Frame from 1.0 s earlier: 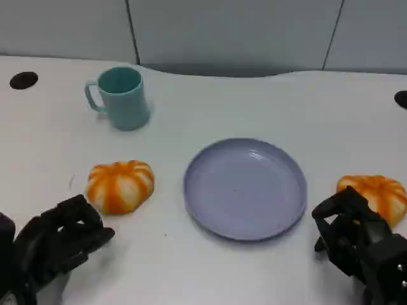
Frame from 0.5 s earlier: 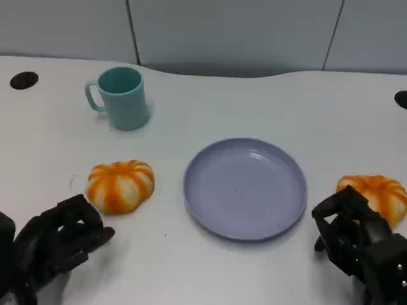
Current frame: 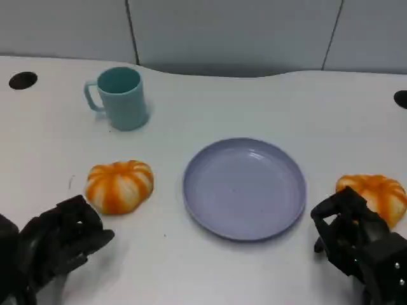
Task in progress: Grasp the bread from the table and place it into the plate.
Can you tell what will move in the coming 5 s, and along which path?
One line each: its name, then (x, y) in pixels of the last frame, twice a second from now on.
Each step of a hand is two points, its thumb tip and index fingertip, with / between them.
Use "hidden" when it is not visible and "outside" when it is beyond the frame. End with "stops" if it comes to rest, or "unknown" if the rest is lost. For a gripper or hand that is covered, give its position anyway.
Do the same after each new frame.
orange striped bread: (120, 187) (120, 187) (122, 187) (124, 187) (126, 186) (130, 177) (187, 137) (242, 153) (253, 184) (244, 192) (242, 193)
left black robot hand: (113, 234)/(99, 229) (123, 233)/(135, 173) (127, 224)/(134, 171) (132, 215)/(133, 168) (136, 206)/(133, 165) (141, 197)/(132, 162) (195, 167)/(187, 119) (239, 180)/(242, 136) (246, 202)/(261, 157) (236, 181)/(260, 122) (185, 170)/(200, 105)
right black robot hand: (317, 249)/(328, 238) (315, 248)/(326, 238) (314, 248)/(325, 238) (313, 248)/(324, 238) (312, 249)/(323, 238) (310, 251)/(322, 240) (306, 251)/(317, 241) (308, 251)/(317, 241) (310, 251)/(319, 242) (310, 253)/(319, 243) (313, 250)/(322, 241)

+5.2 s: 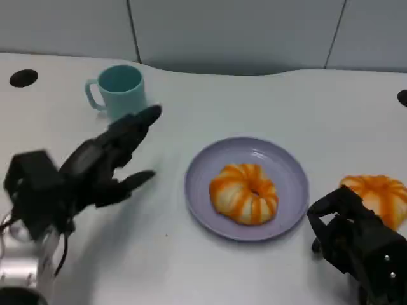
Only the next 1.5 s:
left black robot hand: (153, 173)/(159, 109) (143, 198)/(141, 157) (132, 223)/(123, 204) (126, 238)/(112, 233)

